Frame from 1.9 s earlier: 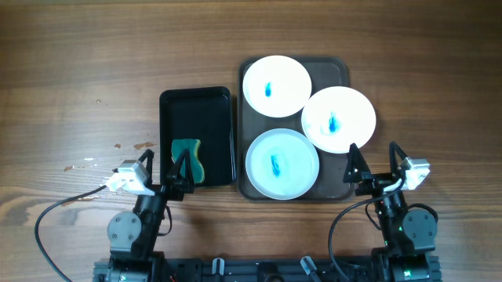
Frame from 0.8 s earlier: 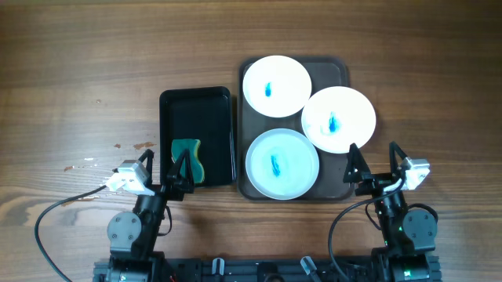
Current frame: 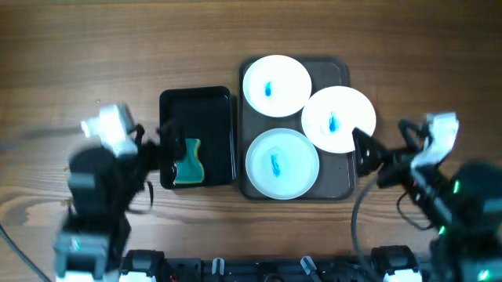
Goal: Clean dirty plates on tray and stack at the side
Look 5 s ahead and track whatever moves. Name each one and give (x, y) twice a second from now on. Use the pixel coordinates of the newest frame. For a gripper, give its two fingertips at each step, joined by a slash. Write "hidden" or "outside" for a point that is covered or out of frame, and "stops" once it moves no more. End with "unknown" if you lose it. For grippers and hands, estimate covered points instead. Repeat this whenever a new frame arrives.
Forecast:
green and yellow sponge: (187, 161) (188, 162) (188, 162) (188, 158) (189, 159) (190, 158) (189, 155) (190, 161) (194, 146) (264, 144) (283, 150)
robot's left gripper: (144, 125)/(181, 118) (165, 141)/(193, 127) (190, 165)/(190, 165) (183, 141)/(187, 139) (175, 137)/(191, 130) (187, 142)/(187, 142) (177, 134)/(191, 129) (191, 155)/(192, 155) (190, 133)/(190, 133) (262, 122)/(262, 122) (265, 144)/(265, 144)
robot's right gripper: (355, 130)/(398, 122) (330, 128)/(355, 129) (314, 146)/(338, 148) (316, 142)/(342, 146) (318, 148)/(347, 154) (311, 164)/(339, 170) (310, 163)/(333, 169) (308, 168)/(333, 173) (317, 158)/(320, 158) stops

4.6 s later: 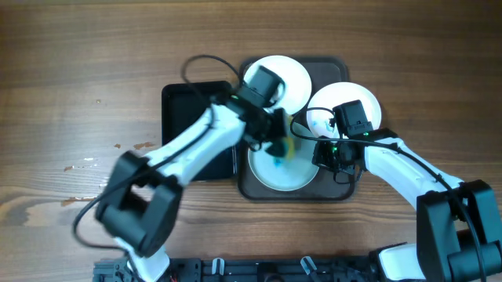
green and yellow sponge: (281, 144) (284, 151) (287, 158) (262, 155) (217, 146) (200, 142) stops
pale blue plate: (284, 157) (285, 154) (287, 152) (287, 151) (286, 151) (266, 140) (233, 122) (211, 103) (213, 93) (213, 92) (417, 44)
robot's left gripper: (281, 133)/(281, 133) (259, 141)/(259, 141) (316, 157)/(316, 157) (259, 142)/(259, 142) (219, 118)/(219, 118) (181, 144)/(208, 137) (131, 127)/(163, 104) stops
robot's right gripper: (318, 161)/(319, 161) (318, 161)/(319, 161) (320, 162)/(320, 162) (320, 161)/(320, 161) (320, 161)/(320, 161) (324, 160)/(324, 160) (281, 109)/(282, 109) (249, 91)/(249, 91) (242, 93)/(242, 93) (242, 92)/(242, 92) (453, 71)/(454, 71)

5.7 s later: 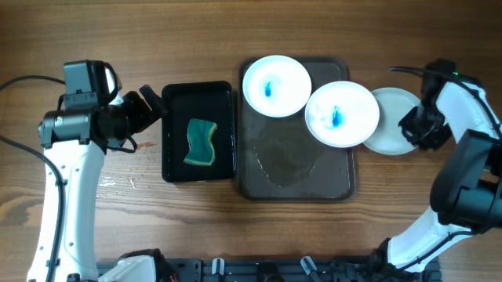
green and yellow sponge: (201, 142) (201, 142) (201, 142) (201, 142) (201, 142) (201, 148) (201, 153) (201, 155) (219, 137) (281, 148) (299, 156)
pinkish white plate: (342, 114) (334, 120) (325, 126) (310, 141) (297, 157) (297, 157) (297, 157) (297, 157) (296, 153) (295, 151) (295, 148)
robot's left gripper: (132, 127)/(164, 104) (132, 127)/(164, 104) (132, 127)/(164, 104) (133, 128)/(165, 105) (178, 133)/(204, 124) (197, 144)/(210, 140) (204, 148)/(204, 148) (203, 143)/(203, 142) (211, 118)/(211, 118) (306, 144)/(306, 144) (270, 134)/(271, 134)
robot's right gripper: (416, 145)/(421, 149) (359, 114)/(377, 120) (367, 119)/(368, 119) (337, 158)/(337, 158) (335, 130)/(346, 131) (337, 137)/(349, 139) (336, 151)/(347, 154) (330, 155)/(343, 158) (329, 153)/(334, 154) (329, 151)/(329, 151) (325, 153)/(325, 153)

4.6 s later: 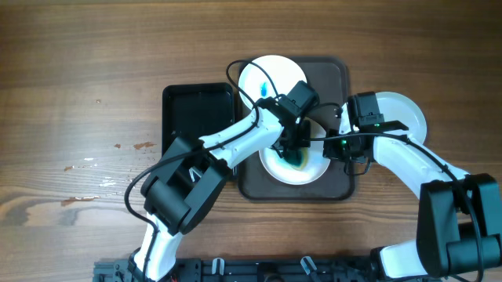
green and yellow sponge: (294, 154) (301, 156) (294, 158) (299, 151) (295, 148) (285, 151) (292, 145) (243, 137) (194, 152) (194, 147) (194, 147)
pinkish white plate: (295, 150) (294, 148) (294, 146) (295, 144) (295, 144) (294, 144) (295, 144) (296, 147) (284, 145) (216, 111) (212, 96)
white plate: (273, 86) (273, 82) (274, 78) stops
robot's left gripper: (296, 144)/(296, 144) (286, 131)/(287, 131) (300, 157)/(300, 157) (284, 130)/(284, 130) (320, 153)/(320, 153) (265, 137)/(265, 137) (305, 148)/(305, 148) (220, 116)/(220, 116) (157, 128)/(192, 111) (117, 131)/(150, 105) (117, 131)/(150, 105)
robot's right gripper: (329, 151)/(329, 151) (326, 152)/(327, 153) (328, 152)/(329, 152) (327, 152)/(327, 152) (330, 152)/(330, 152) (326, 152)/(326, 152) (328, 152)/(329, 152) (328, 151)/(329, 152) (340, 129)/(341, 129) (244, 99)/(244, 99) (244, 90)/(245, 90)

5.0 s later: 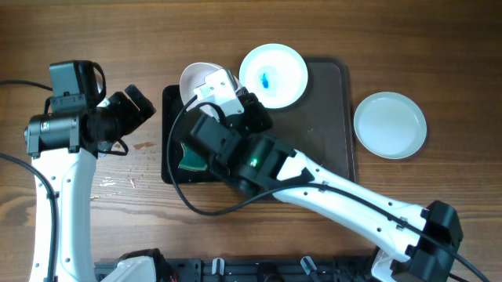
pinkish white plate: (212, 96) (210, 92) (207, 93) (212, 94) (256, 94) (352, 116) (390, 125) stops
white plate: (274, 76) (274, 76) (274, 76) (274, 76) (274, 76) (274, 76) (274, 76) (272, 81) (286, 108) (291, 136) (289, 144)
robot's left gripper: (117, 131)/(150, 105) (117, 131)/(150, 105) (117, 131)/(150, 105) (117, 131)/(150, 105) (117, 131)/(150, 105) (117, 131)/(150, 105) (117, 131)/(150, 105) (117, 132)/(150, 105) (117, 132)/(150, 105) (134, 128)/(164, 108) (194, 152)/(195, 152)
robot's right gripper: (244, 90)/(245, 90) (236, 88)/(236, 88) (231, 86)/(232, 86) (227, 90)/(227, 90) (308, 58)/(309, 58) (425, 141)/(425, 141) (373, 82)/(390, 87) (298, 79)/(312, 78) (335, 90)/(336, 90) (321, 154)/(331, 157) (333, 134)/(339, 134)

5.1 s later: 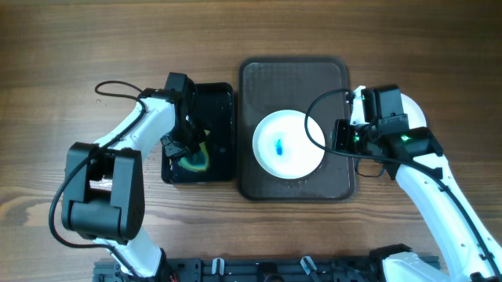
green and yellow sponge: (195, 155) (194, 153) (193, 155) (198, 146) (199, 147) (194, 123) (224, 110) (288, 139) (276, 141) (311, 148) (302, 139)
white plate: (289, 144) (289, 144) (289, 144) (291, 144) (292, 144) (292, 144) (292, 142) (291, 141) (292, 139) stops
black water tub: (199, 133) (199, 133) (199, 133) (203, 125) stops
robot's left gripper: (195, 152)/(195, 152) (192, 137)/(200, 135) (188, 144)/(204, 141) (200, 153)/(203, 152) (201, 140)/(201, 140) (194, 119)/(194, 119) (214, 101)/(214, 101) (296, 139)/(297, 139) (277, 128)/(277, 128) (303, 150)/(303, 150) (294, 124)/(294, 124)
robot's right gripper: (333, 134)/(339, 134) (333, 134)/(339, 135) (332, 134)/(339, 135) (332, 133)/(339, 134) (332, 137)/(339, 138) (334, 140)/(344, 142) (324, 142)/(324, 142) stops

